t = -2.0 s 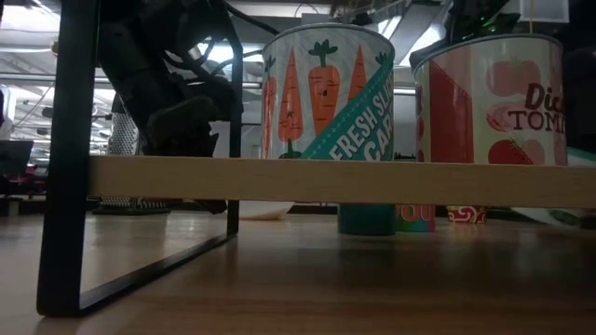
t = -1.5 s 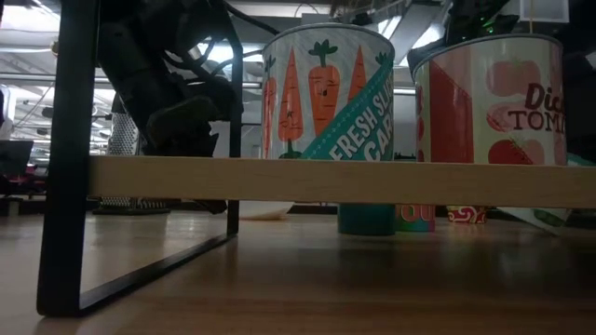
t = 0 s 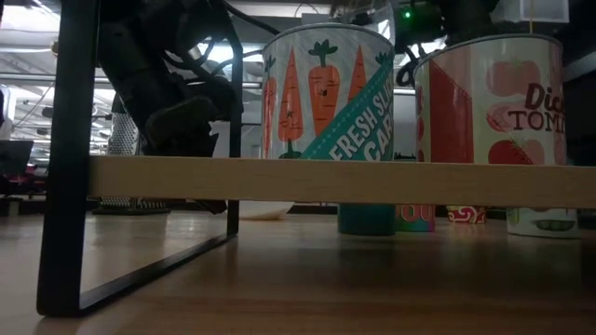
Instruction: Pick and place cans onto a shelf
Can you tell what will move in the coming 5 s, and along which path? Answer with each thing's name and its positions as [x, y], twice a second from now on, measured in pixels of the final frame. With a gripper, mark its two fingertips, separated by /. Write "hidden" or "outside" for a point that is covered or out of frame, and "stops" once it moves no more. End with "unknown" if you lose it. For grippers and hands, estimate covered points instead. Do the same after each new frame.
white and green mixed vegetables can: [542, 195] [542, 195] [542, 195] [545, 195] [520, 188] [499, 179] hidden [421, 73] [417, 114] [414, 114] [412, 116]
robot's left gripper: [218, 212]/[222, 211] [218, 212]/[222, 211] [218, 212]/[221, 212] [218, 212]/[221, 212] [233, 194]/[237, 195] [248, 116]/[251, 112] [245, 57]/[246, 48] [244, 52]/[245, 43] stops
robot's right gripper: [498, 138]/[496, 143] [500, 138]/[506, 141] [517, 158]/[524, 159] [524, 177]/[531, 177] [531, 176]/[531, 176] [500, 121]/[499, 121] [439, 21]/[438, 21] [457, 44]/[456, 45] [457, 85]/[456, 86] [465, 82]/[462, 84] [465, 82]/[461, 84]

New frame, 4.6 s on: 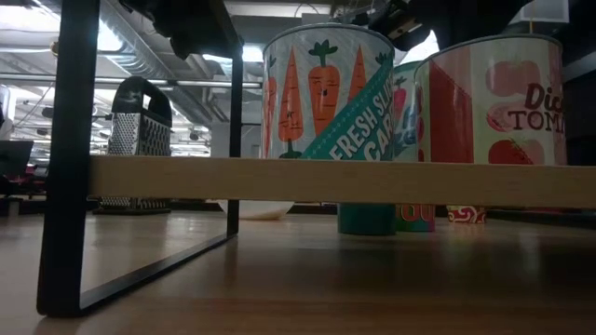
robot's right gripper: [465, 83]/[462, 84] [467, 82]/[458, 84] [470, 79]/[450, 86] [465, 5]/[445, 16] [454, 7]/[441, 13] [433, 97]/[426, 99] [427, 148]/[421, 148] [418, 151]/[412, 152] [417, 156]/[411, 156] [416, 173]/[410, 172] [411, 173]/[410, 173]

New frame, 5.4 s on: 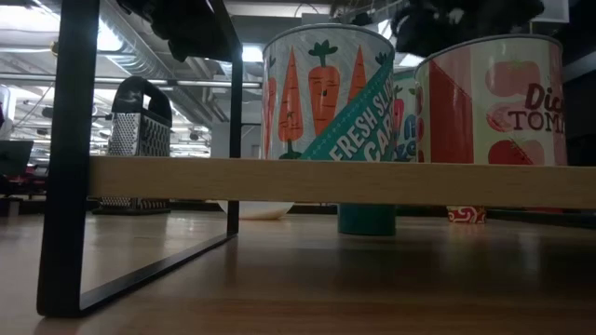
green and pink soup can: hidden hidden [573, 85] [592, 121] hidden hidden hidden hidden hidden hidden hidden
robot's right gripper: [416, 143]/[416, 143] [503, 33]/[502, 34] outside outside outside outside outside outside outside [444, 11]/[438, 18] [383, 73]/[381, 84]

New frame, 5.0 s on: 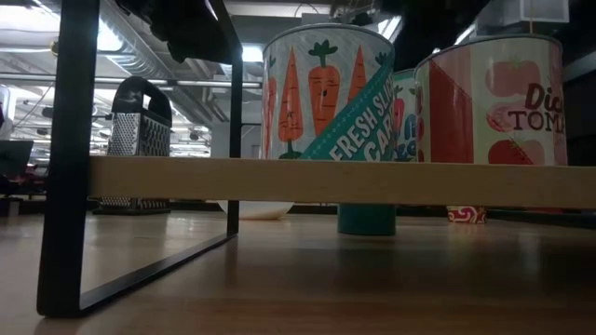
teal tuna can: [367, 200] [367, 200] [367, 200] [371, 193] [375, 186] hidden hidden hidden hidden [409, 200] [409, 200]
robot's right gripper: [383, 73]/[381, 84] [372, 165]/[371, 170] [375, 199]/[373, 203] [376, 214]/[374, 216] [373, 208]/[373, 208] [361, 136]/[361, 136] [378, 134]/[377, 134] [404, 149]/[403, 149] [406, 191]/[404, 191] [390, 206]/[386, 206] [394, 207]/[383, 207]

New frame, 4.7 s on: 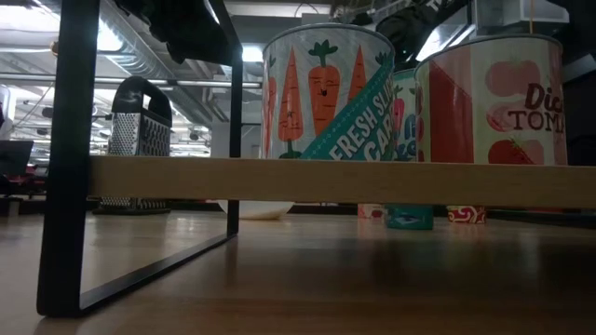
robot's right gripper: [392, 207]/[384, 207] [393, 195]/[381, 195] [400, 152]/[395, 156] [404, 188]/[403, 190] [397, 190]/[397, 192] [398, 203]/[399, 204] [407, 215]/[407, 215] [420, 214]/[419, 214] [455, 151]/[455, 151] outside outside

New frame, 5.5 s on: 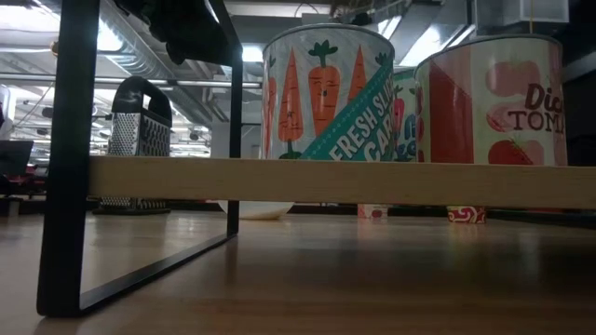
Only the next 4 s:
robot's left gripper: [239, 60]/[240, 51] [239, 60]/[240, 51] [239, 60]/[240, 51] [239, 60]/[240, 51] [239, 60]/[240, 51] [239, 60]/[240, 51] [239, 60]/[240, 51] [241, 58]/[241, 49] outside
robot's right gripper: outside outside outside outside outside outside outside outside [387, 65]/[380, 66]

